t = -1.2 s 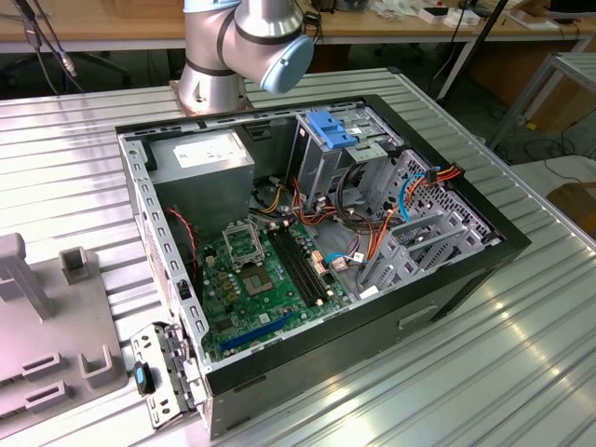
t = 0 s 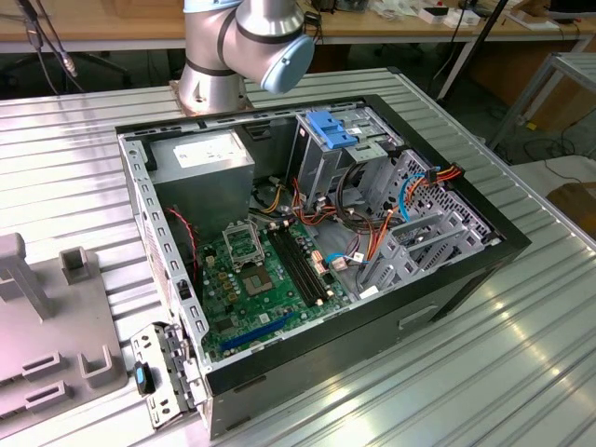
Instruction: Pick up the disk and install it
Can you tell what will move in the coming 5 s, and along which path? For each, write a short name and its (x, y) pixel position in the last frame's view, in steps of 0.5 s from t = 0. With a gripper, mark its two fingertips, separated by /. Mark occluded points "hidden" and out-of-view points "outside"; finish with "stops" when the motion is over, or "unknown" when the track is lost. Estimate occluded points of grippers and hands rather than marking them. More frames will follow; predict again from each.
hard disk in blue caddy: hidden hidden hidden hidden hidden hidden (9, 84) (14, 77) (19, 69) (24, 61) (30, 57)

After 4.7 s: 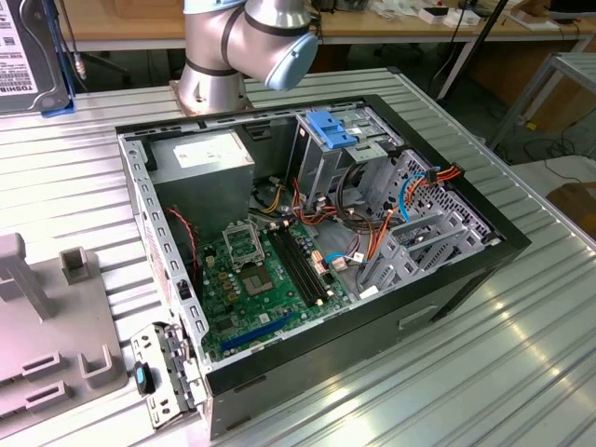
hard disk in blue caddy: (26, 58) (33, 57) (40, 56) (47, 54) (60, 53) (75, 53) (91, 52) (105, 51) (118, 50) (132, 50) (148, 49)

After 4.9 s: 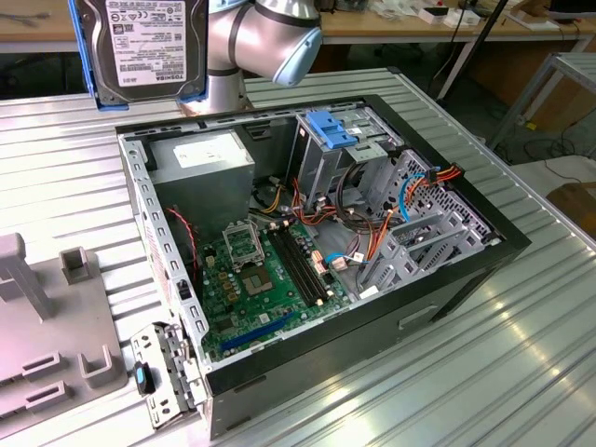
hard disk in blue caddy: (143, 49) (168, 48) (189, 47) (206, 47) (220, 46) (235, 47) (252, 51) (269, 54) (286, 58) stops
gripper: outside outside outside outside outside outside outside outside outside outside/(282, 0) outside/(282, 0)

